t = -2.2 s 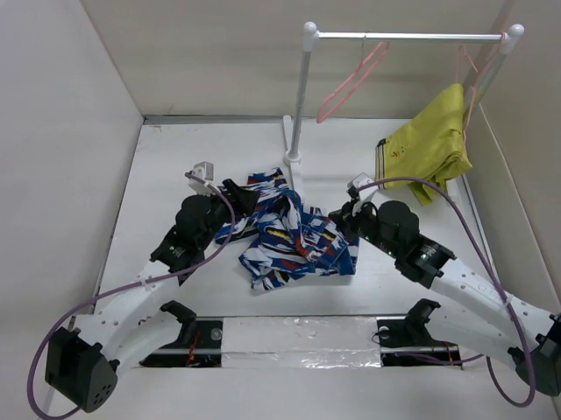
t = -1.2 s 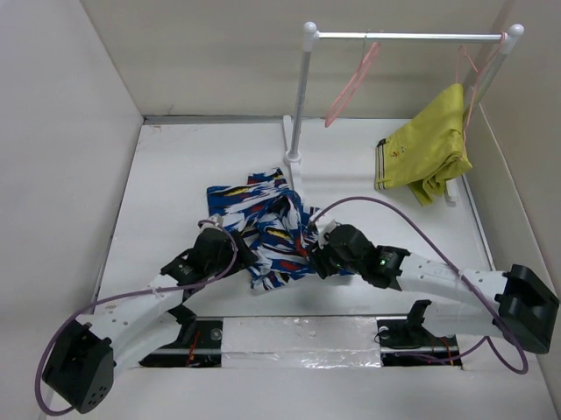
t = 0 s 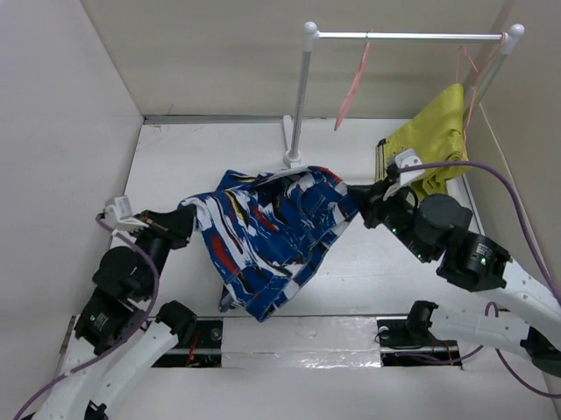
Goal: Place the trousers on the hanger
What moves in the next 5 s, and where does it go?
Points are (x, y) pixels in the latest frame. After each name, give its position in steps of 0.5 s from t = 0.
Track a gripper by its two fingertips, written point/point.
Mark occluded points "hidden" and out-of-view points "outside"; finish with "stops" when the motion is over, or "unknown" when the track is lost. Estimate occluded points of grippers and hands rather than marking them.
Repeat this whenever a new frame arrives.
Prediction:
blue patterned trousers: (269, 230) (292, 237) (297, 240) (294, 239) (292, 238) (279, 228) (280, 243) (280, 250) (277, 249) (295, 244) (326, 235)
robot's left gripper: (193, 204)/(195, 204) (271, 250)/(276, 249) (284, 214)/(299, 216) (220, 231)/(237, 218) (246, 212)/(248, 211) (222, 168)/(224, 167) (194, 170)/(213, 156) (211, 204)/(228, 194) (211, 220)/(226, 211) (213, 213)/(228, 204) (209, 211)/(224, 200)
robot's right gripper: (349, 185)/(349, 185) (380, 182)/(388, 182) (346, 215)/(346, 215) (315, 285)/(331, 273) (322, 280)/(322, 280) (339, 280)/(339, 280) (341, 291)/(352, 286) (373, 216)/(383, 217) (350, 227)/(365, 228) (384, 208)/(384, 208) (387, 204)/(399, 207)

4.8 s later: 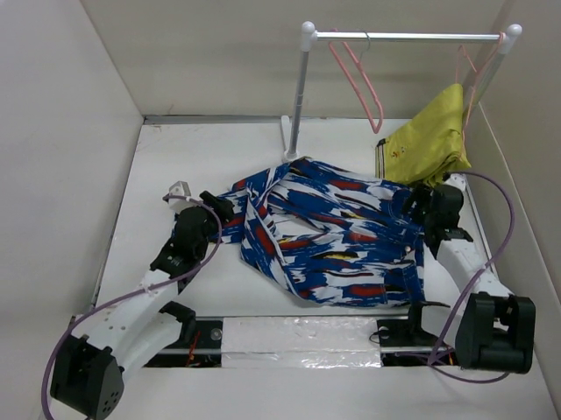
blue patterned trousers: (326, 235) (326, 235) (323, 233) (322, 233) (321, 233) (319, 233) (324, 241) (321, 242) (304, 246) stops
robot's left gripper: (214, 211)/(229, 202) (204, 220)/(221, 206) (193, 199)/(206, 183) (183, 218)/(195, 204) (184, 211)/(186, 209) (145, 135)/(147, 132) (131, 203)/(132, 200) (94, 230)/(96, 215) (152, 177)/(156, 171) (232, 211)/(243, 205) (238, 229)/(249, 224)
robot's right gripper: (403, 202)/(422, 211) (330, 239)/(332, 238) (303, 236)/(310, 229) (318, 236)/(325, 230) (329, 230)/(336, 224) (324, 234)/(332, 227) (312, 245)/(312, 245) (294, 260)/(294, 260) (310, 238)/(310, 238) (331, 219)/(331, 219) (325, 228)/(325, 228)

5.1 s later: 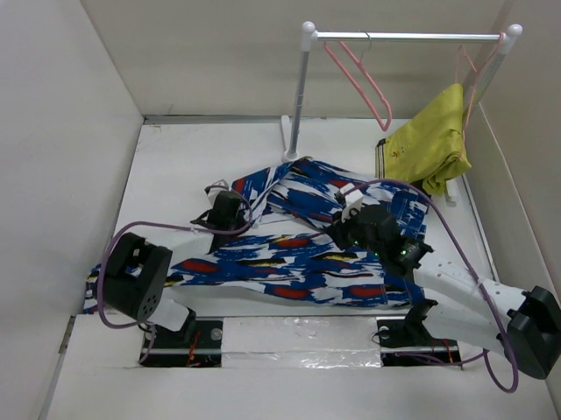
blue patterned trousers: (302, 247) (298, 244) (287, 238) (284, 239) (282, 238) (282, 238) (282, 238) (282, 238) (281, 237) (278, 236) (275, 236)
robot's left gripper: (242, 225)/(246, 223) (212, 176)/(215, 174) (184, 139)/(187, 138) (174, 151)/(177, 150) (159, 149)/(181, 143) (170, 198)/(180, 194) (171, 196)/(184, 191) (173, 191)/(175, 190) (163, 134)/(166, 133) (157, 137)/(160, 136) (121, 146)/(139, 136)
robot's right gripper: (325, 229)/(325, 229) (323, 229)/(323, 228) (329, 222)/(329, 222) (331, 224)/(331, 224) (334, 225)/(334, 225) (329, 229)/(329, 229) (327, 231)/(327, 231) (327, 231)/(327, 231) (328, 229)/(328, 229) (328, 224)/(328, 224) (336, 224)/(337, 224)

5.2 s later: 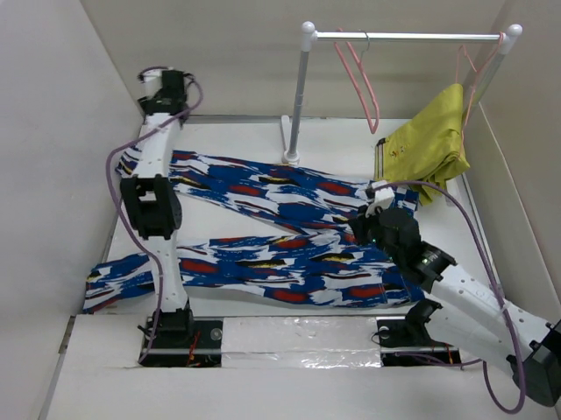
blue patterned trousers: (274, 236) (274, 236) (274, 236) (294, 240) (302, 242) (302, 243) (302, 243) (302, 243) (301, 240) (300, 228) (300, 228)
robot's left gripper: (157, 128)/(168, 123) (300, 185)/(303, 185) (311, 236)/(319, 240) (307, 230)/(315, 233) (291, 222)/(301, 224) (216, 223)/(225, 216) (161, 239)/(166, 227) (145, 257)/(150, 244) (153, 237)/(154, 235) (160, 192)/(161, 190) (155, 200)/(163, 187)
robot's right gripper: (349, 219)/(349, 219) (405, 213)/(421, 222) (405, 223)/(418, 233) (424, 229)/(424, 229) (438, 210)/(453, 227) (362, 232)/(362, 232) (319, 234)/(319, 234) (323, 230)/(325, 229) (329, 226)/(331, 225) (328, 230)/(330, 228) (325, 234)/(325, 234)

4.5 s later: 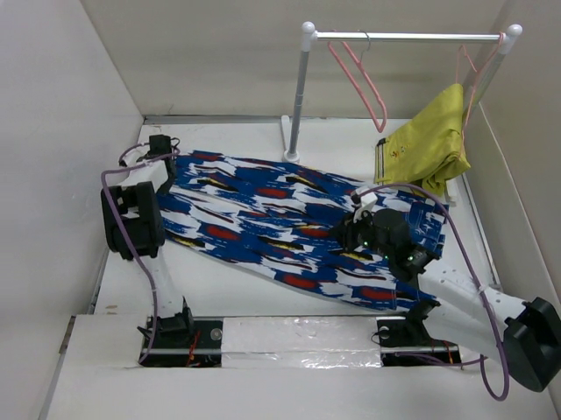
blue patterned trousers: (300, 228) (300, 228) (300, 228) (300, 228) (300, 228) (300, 228) (304, 228) (309, 228) (310, 228) (313, 231) (313, 233)
robot's left gripper: (161, 193)/(162, 190) (154, 199)/(162, 186) (135, 217)/(136, 215) (131, 227)/(135, 218) (126, 226)/(129, 218) (130, 232)/(132, 225) (141, 217)/(141, 215) (150, 178)/(152, 176) (172, 180)/(174, 178) (176, 188)/(178, 187) (170, 192)/(172, 191)
robot's right gripper: (328, 230)/(330, 229) (325, 235)/(325, 235) (324, 232)/(324, 232) (324, 232)/(325, 231) (325, 231)/(326, 231) (326, 230)/(327, 229) (334, 228)/(334, 228) (358, 224)/(376, 226) (409, 216)/(411, 217) (435, 217)/(446, 231) (433, 223)/(433, 223)

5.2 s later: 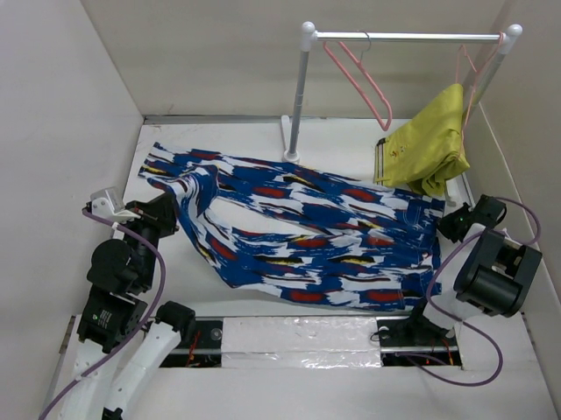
blue patterned trousers: (313, 234) (320, 221) (320, 222) (320, 222) (319, 223) (328, 227) (329, 226) (321, 204) (325, 201) (318, 196) (317, 194)
robot's left gripper: (170, 192)/(172, 191) (186, 192)/(189, 192) (200, 196)/(203, 195) (200, 202)/(202, 202) (192, 203)/(194, 203) (182, 201)/(185, 201) (173, 194)/(175, 193) (142, 192)/(143, 190) (145, 180)/(147, 178) (151, 162)/(153, 161) (147, 159)/(159, 150)
robot's right gripper: (434, 221)/(434, 221) (437, 176)/(448, 190) (463, 225)/(472, 239) (452, 260)/(458, 277) (449, 263)/(452, 270) (477, 252)/(477, 252) (488, 235)/(488, 235) (465, 196)/(465, 196) (458, 181)/(458, 181) (449, 179)/(449, 179) (443, 165)/(456, 178)

